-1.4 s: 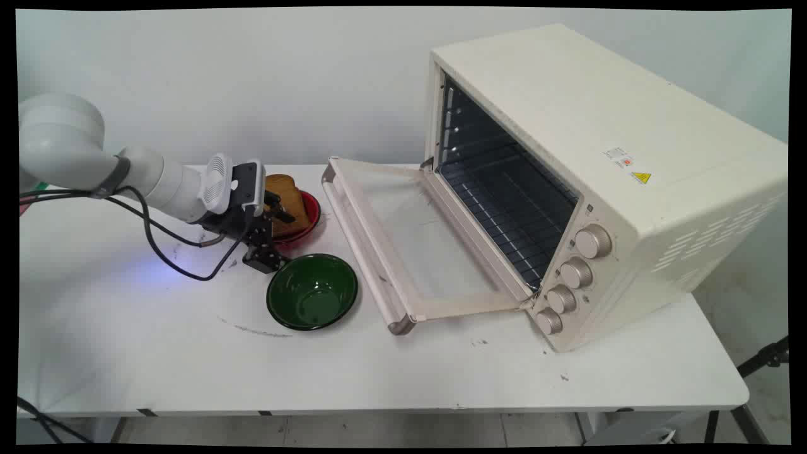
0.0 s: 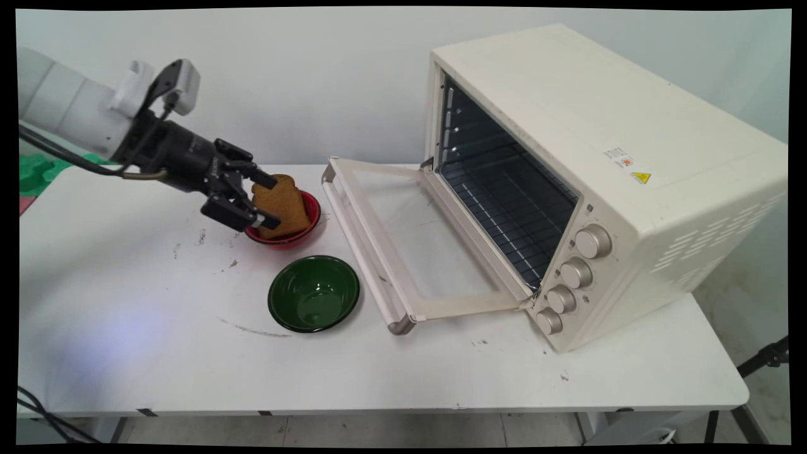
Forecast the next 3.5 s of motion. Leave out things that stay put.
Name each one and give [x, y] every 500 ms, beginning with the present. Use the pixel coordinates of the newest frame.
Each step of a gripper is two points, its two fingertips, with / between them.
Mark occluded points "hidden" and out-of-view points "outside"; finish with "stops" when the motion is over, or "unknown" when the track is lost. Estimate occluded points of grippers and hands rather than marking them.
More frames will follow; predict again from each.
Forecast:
oven door with glass window: [415, 242] [415, 242] [415, 242] [415, 242] [415, 242] [419, 236] [431, 218] [438, 208]
robot gripper: [279, 224]/[275, 183] [273, 223]/[270, 183] [294, 214]/[288, 177] [315, 231]/[305, 197] [332, 240]/[324, 218] [349, 230]/[346, 221] [368, 202]/[364, 193] [378, 187]/[375, 179]

